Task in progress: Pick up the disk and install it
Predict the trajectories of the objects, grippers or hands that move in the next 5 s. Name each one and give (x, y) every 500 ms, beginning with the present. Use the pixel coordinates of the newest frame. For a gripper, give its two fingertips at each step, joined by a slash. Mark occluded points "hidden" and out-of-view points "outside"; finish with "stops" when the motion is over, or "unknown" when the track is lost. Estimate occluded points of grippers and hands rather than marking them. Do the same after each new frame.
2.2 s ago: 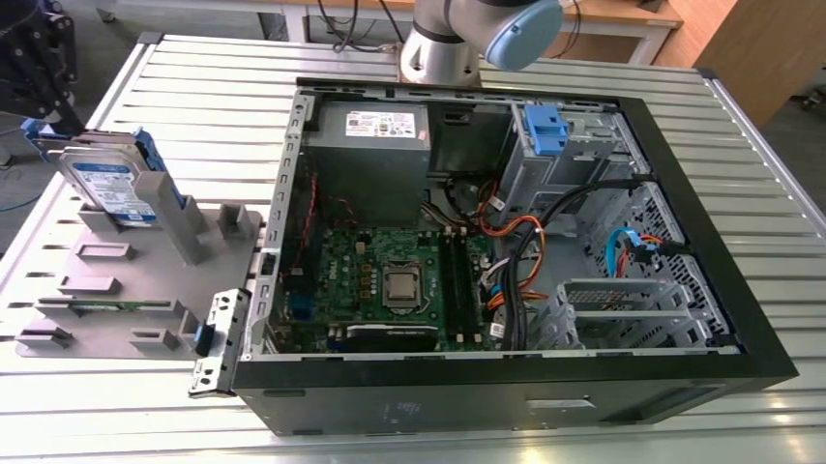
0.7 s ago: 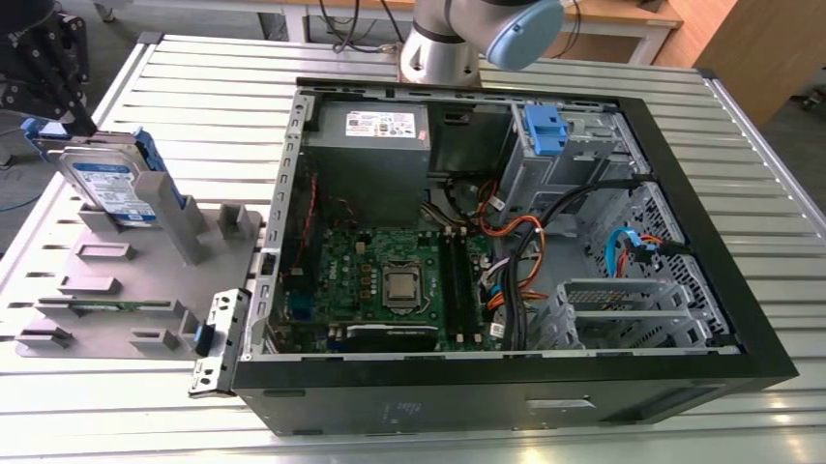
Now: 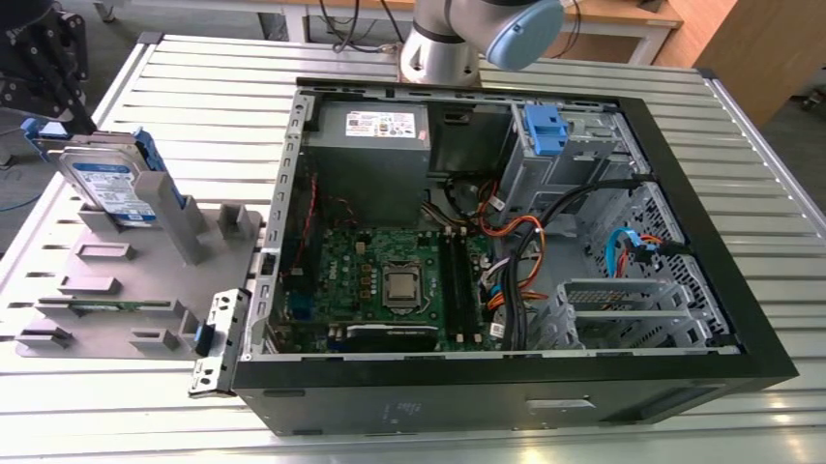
gripper: (93, 142)/(93, 142) (93, 141)/(93, 142) (93, 141)/(92, 142) (96, 136)/(89, 147) (100, 128)/(83, 153) (102, 122)/(79, 157) (102, 120)/(77, 158) (103, 121)/(78, 158) (103, 121)/(79, 159) stops

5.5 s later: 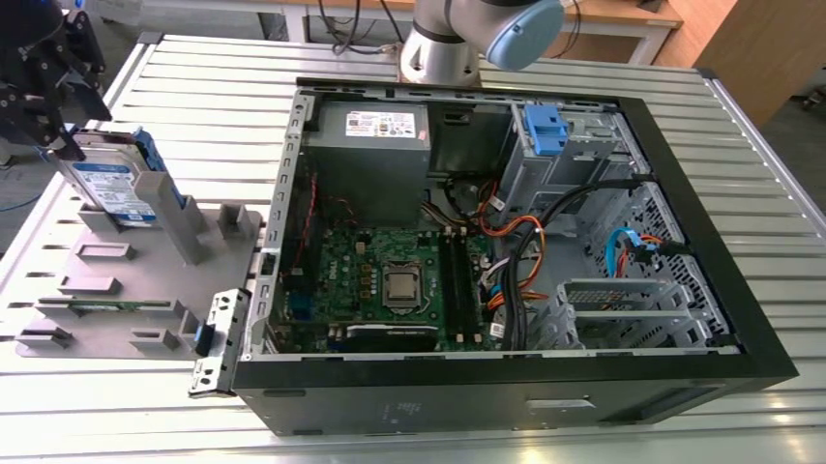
gripper: (109, 131)/(86, 169) (113, 137)/(90, 174) (117, 143)/(95, 180) (119, 147)/(97, 184) (119, 149)/(97, 185) (119, 149)/(97, 186) (119, 150)/(97, 186) (115, 160)/(103, 180) stops

